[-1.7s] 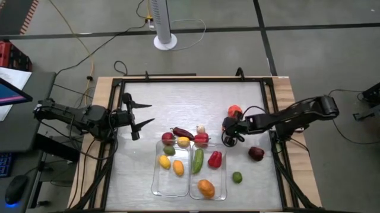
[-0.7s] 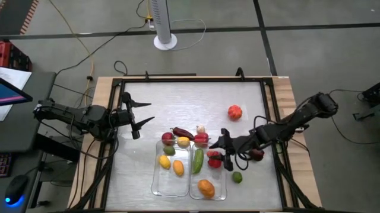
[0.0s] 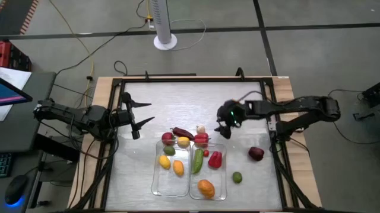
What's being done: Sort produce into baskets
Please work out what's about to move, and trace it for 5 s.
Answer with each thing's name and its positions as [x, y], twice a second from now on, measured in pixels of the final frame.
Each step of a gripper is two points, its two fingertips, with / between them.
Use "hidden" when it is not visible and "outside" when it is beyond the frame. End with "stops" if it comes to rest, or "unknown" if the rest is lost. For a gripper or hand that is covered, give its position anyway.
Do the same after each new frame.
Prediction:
red bell pepper: [201, 140] [201, 140] [201, 140] [201, 140] [200, 140] [200, 138] [203, 144] [214, 176] [209, 172] stops
robot's right gripper: [214, 131]/[217, 122] [209, 139]/[212, 134] [208, 142]/[211, 138] [207, 142]/[209, 139] [207, 142]/[208, 141] [206, 138]/[206, 137] [212, 149]/[212, 147] [216, 147]/[217, 140] [204, 129]/[208, 121] [200, 135]/[203, 126] [202, 133]/[205, 124]

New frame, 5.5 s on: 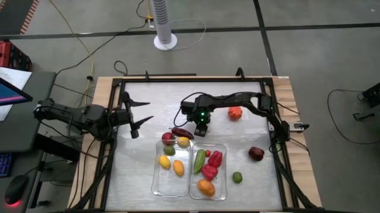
long purple eggplant: [182, 133] [182, 133] [182, 133] [182, 133] [182, 133] [182, 133] [184, 131] [188, 126] [196, 127] [203, 140] [207, 154]
robot's right gripper: [203, 130]/[205, 124] [202, 134]/[204, 127] [204, 158]/[205, 147] [187, 131]/[190, 121] [181, 130]/[184, 120] [177, 135]/[179, 124] [180, 136]/[182, 127] [184, 130]/[185, 125] [195, 127]/[196, 121] [199, 149]/[199, 142] [210, 161]/[211, 154]

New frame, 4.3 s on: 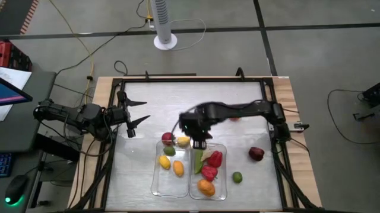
long purple eggplant: [201, 134] [205, 148] [210, 162] [211, 166] stops
robot's right gripper: [196, 138]/[197, 131] [208, 161]/[207, 153] [209, 162]/[210, 154] [210, 161]/[211, 150] [193, 144]/[194, 133] [208, 111]/[212, 101] [234, 114]/[240, 106] [233, 116]/[238, 108] [234, 116]/[238, 107] [234, 117]/[241, 105] [235, 116]/[242, 104]

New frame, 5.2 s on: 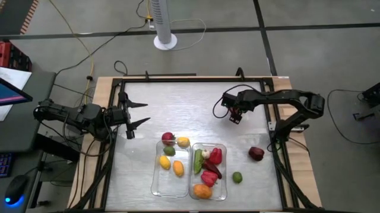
small orange pumpkin: [236, 111] [227, 108] [222, 122] [217, 141] [212, 158] [206, 165] [201, 171] stops
green lime: [237, 177] [237, 177] [237, 177] [237, 177] [237, 177] hidden hidden hidden hidden hidden [189, 162]
robot's right gripper: [236, 115]/[243, 103] [229, 110]/[233, 102] [221, 115]/[224, 107] [214, 151]/[215, 141] [220, 164]/[223, 150] [237, 179]/[244, 168] [236, 180]/[241, 170] [237, 182]/[241, 171] [237, 179]/[240, 170] [234, 173]/[237, 163] [197, 173]/[196, 162]

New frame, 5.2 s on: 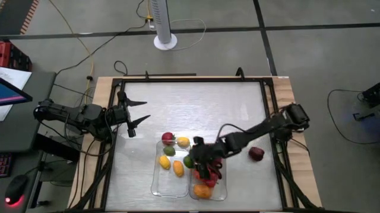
green lime: [189, 162] [186, 160] [182, 158] [179, 156] [180, 155] [179, 154] [179, 154] [179, 154] hidden [178, 152] [178, 153]
dark red apple: [256, 154] hidden hidden hidden hidden hidden hidden [205, 152] [183, 160] [179, 165] [177, 168]
orange-yellow mango: [178, 168] [178, 168] [178, 169] [178, 169] [178, 169] [178, 169] [178, 169] [178, 169] [176, 171] [170, 177] [168, 179]
robot's right gripper: [189, 169]/[188, 158] [185, 168]/[183, 155] [209, 163]/[209, 149] [247, 160]/[253, 149] [253, 155]/[262, 143] [256, 157]/[265, 146] [248, 156]/[255, 145] [202, 158]/[204, 143] [180, 168]/[178, 152] [190, 149]/[191, 133] [194, 132]/[196, 119]

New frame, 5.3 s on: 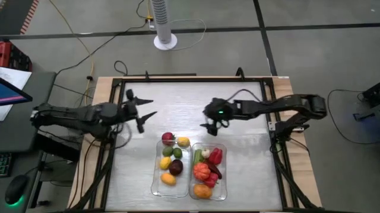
red pomegranate: [168, 139] [168, 139] [168, 139] [168, 139] [168, 139] [168, 140] [172, 138] [182, 133] [174, 153] [167, 168] [164, 174]
robot's left gripper: [153, 102]/[156, 111] [163, 115]/[166, 120] [164, 122]/[171, 127] [162, 132]/[172, 136] [162, 135]/[172, 139] [163, 135]/[173, 140] [166, 137]/[172, 140] [182, 129]/[185, 137] [173, 144]/[177, 154] [169, 127]/[177, 135] [172, 124]/[181, 129]
robot's right gripper: [200, 125]/[202, 112] [214, 95]/[221, 79] [219, 90]/[227, 74] [220, 87]/[228, 72] [218, 88]/[226, 72] [218, 89]/[226, 73] [218, 89]/[226, 73] [219, 88]/[226, 73] stops

